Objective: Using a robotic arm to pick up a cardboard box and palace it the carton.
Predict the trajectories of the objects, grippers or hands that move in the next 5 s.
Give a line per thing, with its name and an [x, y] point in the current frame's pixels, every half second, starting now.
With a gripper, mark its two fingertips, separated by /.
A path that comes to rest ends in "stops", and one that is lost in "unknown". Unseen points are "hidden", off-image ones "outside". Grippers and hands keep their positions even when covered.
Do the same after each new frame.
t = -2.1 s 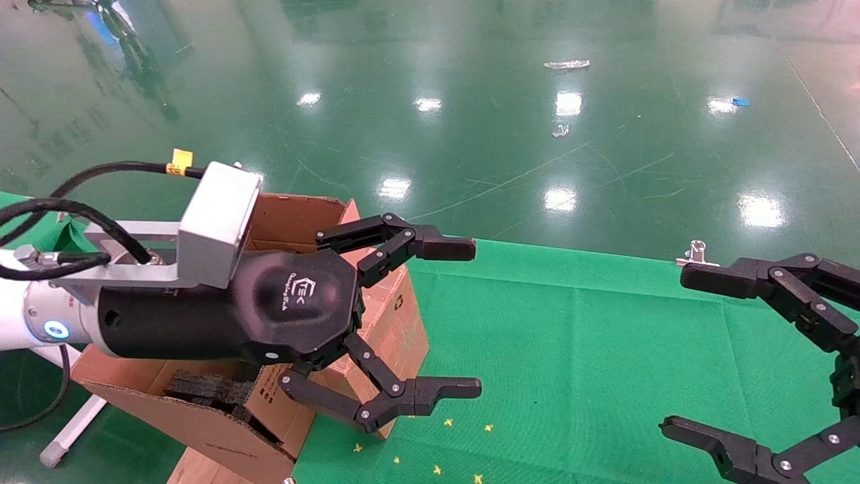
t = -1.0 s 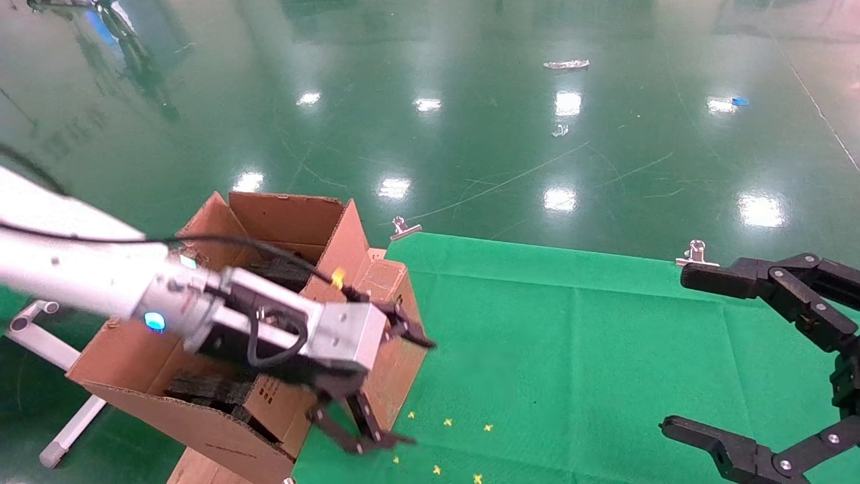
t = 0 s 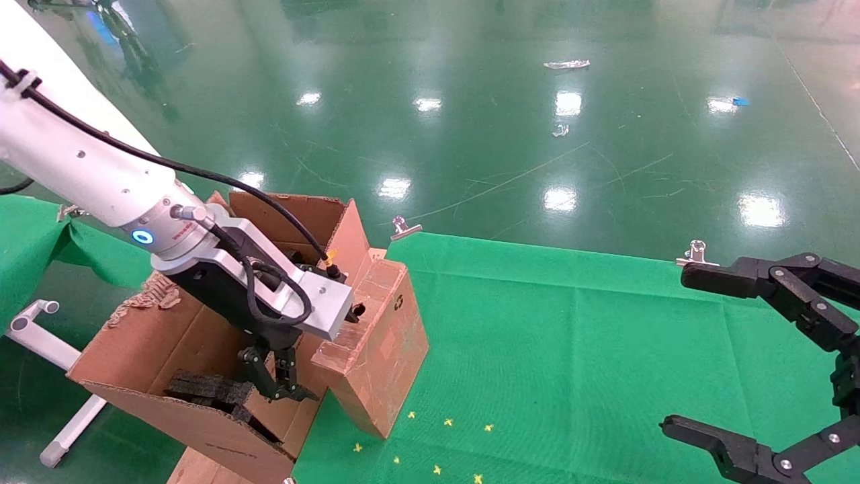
small brown cardboard box: [372, 347] [371, 347] [370, 347] [369, 347] [368, 347] [379, 349] [386, 220] [241, 175] [191, 243] [185, 286] [194, 308]
left gripper: [359, 320]/[318, 399] [344, 324]/[346, 377] [335, 330]/[362, 366] [334, 340]/[361, 372] [332, 349]/[359, 379] [334, 353]/[350, 371] [328, 211]/[331, 252] [186, 173]/[192, 193] [146, 244]/[155, 250] [149, 286]/[159, 291] [165, 311]/[175, 317]
right gripper: [681, 276]/[661, 426] [681, 276]/[661, 426] [680, 277]/[660, 424] [676, 279]/[656, 417] [673, 282]/[652, 410] [657, 300]/[642, 380] [649, 322]/[641, 351] [647, 330]/[642, 342] [646, 331]/[642, 342] [647, 320]/[640, 353] [660, 301]/[646, 383]

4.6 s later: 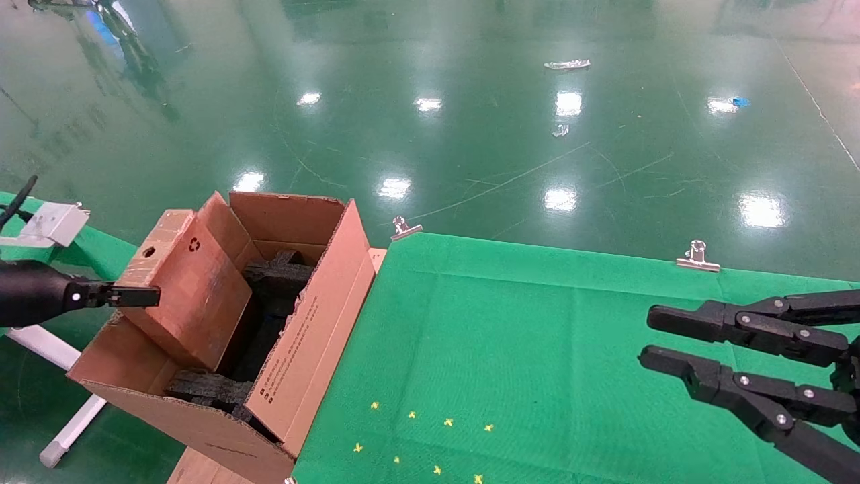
small brown cardboard box: [184, 292] [196, 313] [210, 333] [220, 340] [218, 340] [222, 338] [233, 349] [238, 356] stops
left gripper: [150, 292]/[160, 297] [169, 316]/[179, 322] [191, 339]/[202, 346] [206, 351]/[217, 357] [204, 351]/[219, 361] [200, 340]/[223, 351] [185, 260]/[224, 275] [179, 175]/[226, 198] [264, 173]/[303, 202] [365, 195]/[395, 238] [434, 210]/[456, 280]
right gripper: [648, 317]/[640, 356] [663, 296]/[648, 390] [678, 278]/[656, 419] [681, 276]/[661, 426] stops

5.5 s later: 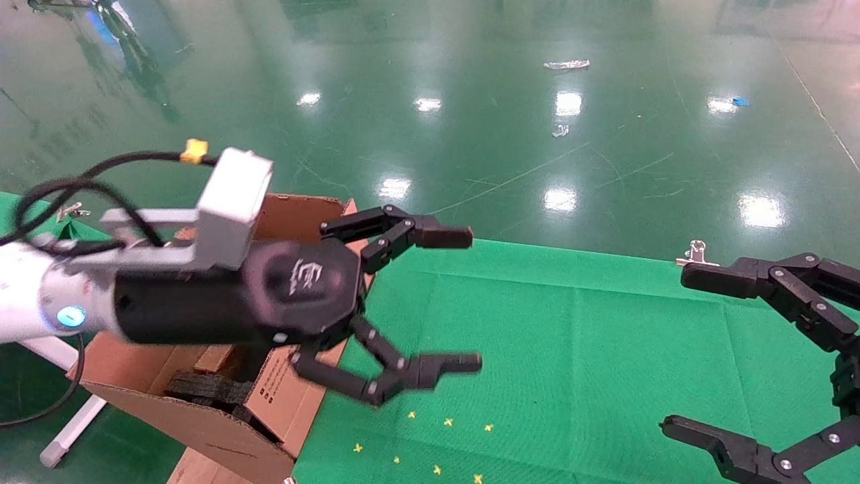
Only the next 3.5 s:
left gripper: [472, 238]/[481, 363] [476, 253]/[480, 395] [474, 250]/[481, 389] stops
right gripper: [681, 276]/[661, 426] [673, 281]/[653, 413] [654, 300]/[640, 378] [648, 322]/[641, 350] [646, 329]/[642, 342] [650, 316]/[642, 358] [660, 295]/[643, 387] [675, 280]/[653, 414]

